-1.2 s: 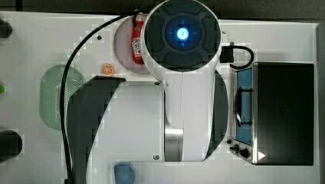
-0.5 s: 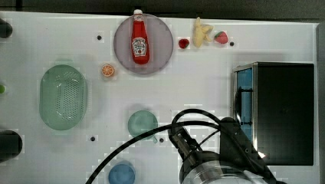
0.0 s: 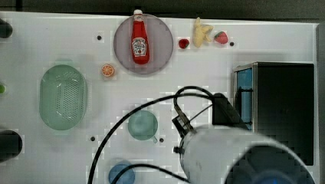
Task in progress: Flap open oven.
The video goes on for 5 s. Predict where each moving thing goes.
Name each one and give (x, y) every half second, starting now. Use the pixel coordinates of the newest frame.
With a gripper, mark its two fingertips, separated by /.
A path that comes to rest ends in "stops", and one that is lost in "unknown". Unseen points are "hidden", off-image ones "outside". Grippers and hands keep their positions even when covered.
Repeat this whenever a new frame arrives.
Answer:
blue oven door with black handle: (245, 105) (245, 105) (245, 105) (245, 105) (245, 105) (245, 105) (244, 105) (240, 105) (226, 105) (216, 105) (215, 105)
gripper: (194, 146)/(186, 134) (212, 143)/(204, 134) (263, 135)/(252, 130) (269, 113)/(259, 111) (256, 110)/(247, 110) (253, 109)/(244, 109) (254, 111)/(245, 111) (240, 109)/(232, 109) (217, 104)/(210, 105) (200, 108)/(194, 109) (198, 106)/(192, 105)

